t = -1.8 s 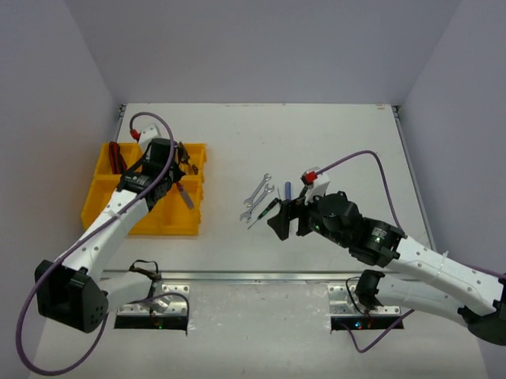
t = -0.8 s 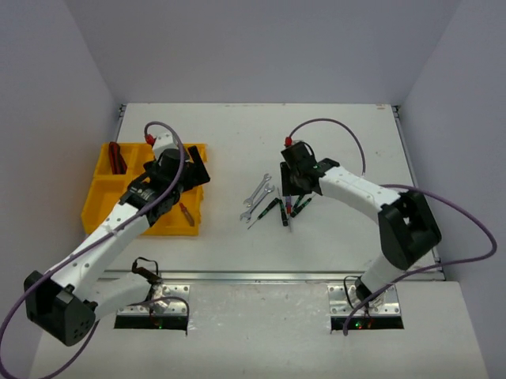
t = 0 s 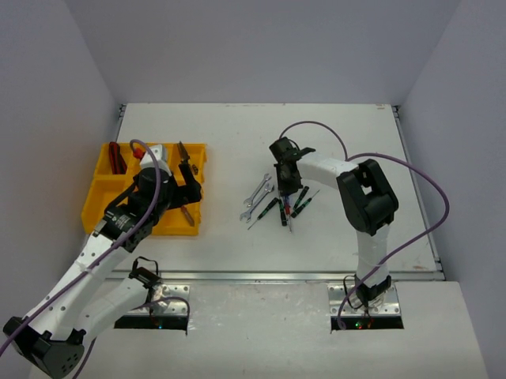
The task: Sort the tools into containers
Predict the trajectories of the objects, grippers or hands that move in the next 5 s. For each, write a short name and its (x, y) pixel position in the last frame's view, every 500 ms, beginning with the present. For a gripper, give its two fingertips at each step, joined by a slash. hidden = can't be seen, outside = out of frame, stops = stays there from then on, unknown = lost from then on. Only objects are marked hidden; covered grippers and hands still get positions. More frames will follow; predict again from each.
blue and red screwdriver: (288, 207) (271, 210) (269, 219) (270, 218) (264, 221) (186, 201) (178, 201) stops
robot's left gripper: (167, 191)/(197, 186) (214, 191)/(234, 189) (252, 188)/(259, 189) (260, 194)/(267, 194) (256, 186)/(259, 186) (154, 166)/(158, 164) (159, 175)/(163, 173) (165, 184)/(183, 177) (145, 165)/(175, 155) (142, 187)/(171, 180) (145, 186)/(174, 180)
robot's right gripper: (285, 193)/(287, 193) (262, 178)/(265, 177) (255, 206)/(257, 203) (257, 202)/(259, 200) (251, 205)/(270, 188) (281, 192)/(308, 179) (282, 202)/(308, 189) (277, 205)/(303, 192) (284, 208)/(311, 206) (293, 203)/(309, 205) (298, 205)/(307, 208)

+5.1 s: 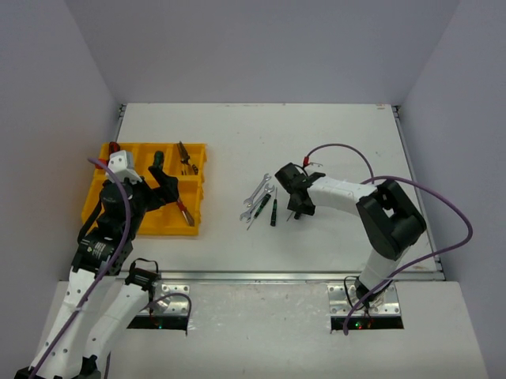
small black and green screwdriver: (306, 203) (310, 204) hidden (252, 216) (240, 200) (218, 171) hidden hidden (110, 199) hidden hidden
robot's left gripper: (145, 187)/(175, 180) (146, 187)/(175, 180) (152, 187)/(181, 182) (218, 196)/(235, 196) (252, 195)/(252, 195) (189, 153)/(191, 153) (93, 184)/(94, 183) (80, 198)/(94, 188) (80, 173)/(103, 152) (142, 195)/(165, 181) (155, 192)/(177, 181)
robot's right gripper: (298, 208)/(306, 210) (301, 212)/(305, 214) (311, 217)/(313, 218) (263, 217)/(264, 216) (248, 216)/(249, 215) (265, 207)/(289, 202) (281, 227)/(305, 221) (277, 229)/(300, 222) (280, 219)/(306, 223) (297, 206)/(319, 216) (298, 200)/(299, 200)

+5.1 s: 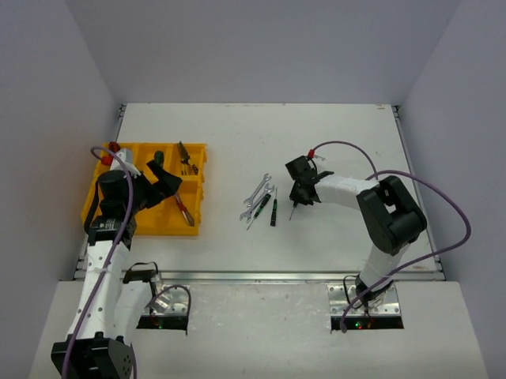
small black and green screwdriver: (296, 201) (256, 216) (248, 222) (244, 211) hidden hidden hidden hidden hidden (116, 206) (116, 206)
small black and green screwdriver: (274, 207) (274, 207) hidden (274, 207) (274, 207) (274, 207) (274, 207) (274, 207) (275, 210) (277, 218) (250, 223)
robot's left gripper: (157, 191)/(179, 181) (211, 194)/(223, 193) (241, 200)/(245, 201) (231, 180)/(233, 179) (105, 172)/(107, 171) (89, 179)/(91, 178) (81, 192)/(105, 179) (95, 179)/(120, 157) (132, 191)/(157, 177) (185, 193)/(203, 187) (249, 211)/(252, 211)
robot's right gripper: (297, 199)/(297, 200) (254, 214)/(254, 214) (242, 220)/(242, 220) (242, 218)/(256, 205) (274, 214)/(295, 202) (275, 225)/(296, 212) (267, 227)/(288, 217) (266, 211)/(290, 211) (276, 212)/(281, 213) (280, 223)/(281, 223) (249, 231)/(249, 231)

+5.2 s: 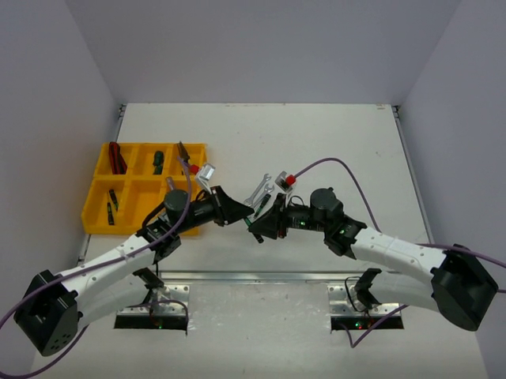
small black and green screwdriver: (249, 222) (162, 171) hidden hidden hidden hidden hidden hidden (108, 208) stops
small black and green screwdriver: (259, 212) (259, 212) (259, 212) (259, 212) (259, 212) (260, 213) (262, 215) (257, 224) (248, 228) (251, 219) (253, 219)
robot's left gripper: (252, 209)/(253, 209) (153, 164)/(153, 164) (91, 186)/(92, 185) (81, 193)/(104, 178) (124, 176)/(148, 160) (156, 192)/(177, 184) (160, 192)/(180, 185) (169, 191)/(189, 186) (227, 209)/(237, 210) (247, 215)/(247, 215) (240, 202)/(251, 203)
robot's right gripper: (249, 229)/(250, 227) (263, 212)/(284, 204) (275, 216)/(297, 208) (271, 220)/(293, 213) (263, 199)/(280, 203) (258, 204)/(270, 207) (265, 208)/(267, 208) (267, 219)/(267, 219) (244, 221)/(244, 221) (248, 214)/(248, 214) (248, 214)/(248, 214)

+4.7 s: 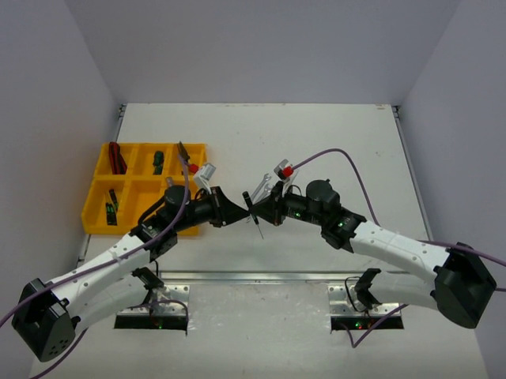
small black and green screwdriver: (254, 215) (253, 222) (249, 217) hidden hidden hidden (111, 208) hidden hidden hidden hidden
robot's left gripper: (247, 210)/(247, 210) (242, 199)/(250, 200) (250, 199)/(252, 200) (147, 158)/(150, 157) (82, 169)/(85, 167) (82, 191)/(105, 177) (78, 165)/(102, 140) (132, 191)/(156, 179) (135, 188)/(160, 177) stops
robot's right gripper: (249, 210)/(249, 210) (248, 216)/(248, 216) (248, 217)/(250, 214) (270, 206)/(292, 192) (280, 218)/(302, 203) (273, 224)/(295, 209) (265, 206)/(292, 207) (262, 200)/(278, 205) (260, 198)/(274, 203) (259, 198)/(270, 203) (262, 203)/(264, 204)

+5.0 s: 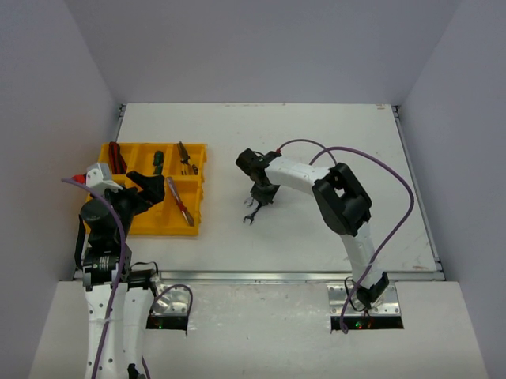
silver open-end wrench: (259, 205) (263, 208) (277, 223) (274, 219) (262, 214) (257, 214) (250, 208) (195, 189) (151, 187) (141, 195) (143, 201)
robot's left gripper: (136, 188)/(161, 178) (140, 187)/(165, 178) (158, 187)/(182, 181) (203, 207)/(218, 202) (237, 207)/(250, 203) (246, 199)/(255, 195) (258, 198)/(258, 198) (189, 176)/(189, 176) (126, 174)/(126, 174) (118, 189)/(138, 178) (124, 166)/(150, 151)
robot's right gripper: (263, 203)/(264, 204) (265, 208)/(265, 208) (279, 221)/(279, 221) (274, 215)/(274, 215) (260, 208)/(260, 208) (255, 210)/(255, 210) (253, 210)/(253, 210) (268, 205)/(293, 199) (284, 210)/(309, 205) (282, 214)/(306, 208) (264, 204)/(290, 206)

